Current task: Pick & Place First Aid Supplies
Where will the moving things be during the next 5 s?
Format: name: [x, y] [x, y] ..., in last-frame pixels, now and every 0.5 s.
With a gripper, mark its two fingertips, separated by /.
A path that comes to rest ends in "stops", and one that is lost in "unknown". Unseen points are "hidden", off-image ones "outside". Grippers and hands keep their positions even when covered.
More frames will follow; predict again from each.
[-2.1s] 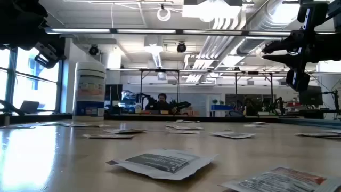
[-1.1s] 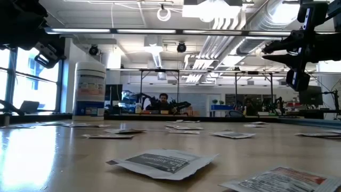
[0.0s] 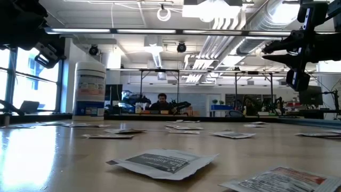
robot's left gripper: [41, 20]/[41, 20] [81, 42]/[81, 42] [88, 57]/[88, 57] [89, 55]/[89, 54] [98, 47]/[98, 47] [109, 43]/[109, 43] [119, 74]/[119, 74] [105, 101]/[105, 100] [105, 102]/[105, 102] [101, 107]/[101, 107] [100, 120]/[100, 121]

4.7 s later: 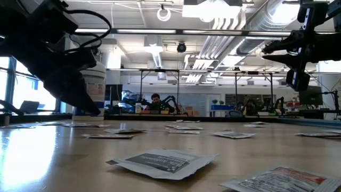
small white sachet: [100, 126] [100, 126] [100, 126] [99, 125] [101, 124] [109, 119] [109, 126] stops
robot's left gripper: [100, 114]/[100, 114] [97, 125]/[97, 127] [96, 127]/[96, 130] [99, 127]/[99, 127] [104, 123]/[104, 123] [110, 111]/[110, 111] [110, 93]/[110, 93] [100, 95]/[99, 95] [101, 118]/[95, 120] [103, 121]/[97, 125] [104, 128]/[98, 132]

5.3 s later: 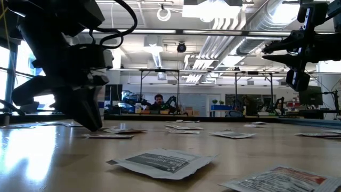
small white sachet: [108, 128] [111, 127] [94, 97] hidden hidden hidden hidden hidden hidden hidden hidden
robot's left gripper: [101, 129]/[98, 131] [107, 127]/[107, 127] [102, 87]/[102, 87] [2, 26]/[2, 26] outside outside outside outside [12, 115]/[13, 120] outside/[2, 125] [6, 123]/[10, 127]

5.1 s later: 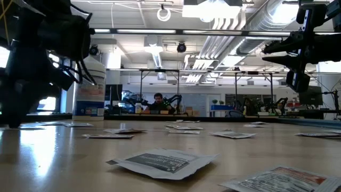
white wipe packet: [23, 129] [32, 131] [39, 133] [39, 133] [40, 133] [40, 133] [39, 133] [38, 133] [32, 132] [39, 131] [47, 133]
robot's left gripper: [8, 123]/[12, 127] [15, 130]/[18, 132] [42, 110]/[45, 109] [62, 112]/[58, 111] [74, 124]/[67, 125] [67, 130]/[59, 130] [67, 126]/[59, 125] [67, 132]/[58, 132] [59, 132]/[48, 133] [55, 133]/[54, 133] [64, 123]/[64, 123]

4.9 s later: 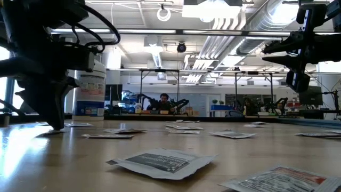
white wipe packet: [47, 133] [46, 133] [46, 130] [48, 132] [48, 132] [50, 132] [51, 132] [53, 132] [54, 131] [55, 129] [54, 126]
robot's left gripper: [61, 128]/[61, 128] [57, 124]/[56, 124] [55, 130]/[50, 131] [57, 125]/[53, 128] [60, 124]/[57, 125] [55, 129]/[55, 130] [57, 128]/[61, 128] [66, 125]/[70, 125] [62, 134]/[66, 135] [62, 134]/[63, 135] [64, 129]/[64, 129]

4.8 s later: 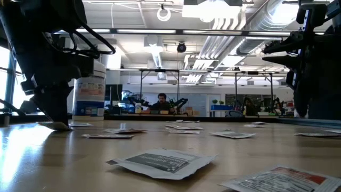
robot's left gripper: [63, 133]/[63, 133] [65, 119]/[65, 120] [39, 83]/[39, 83] outside outside outside outside outside [91, 107]/[94, 104] [109, 119]/[115, 116] [102, 142]/[109, 141]

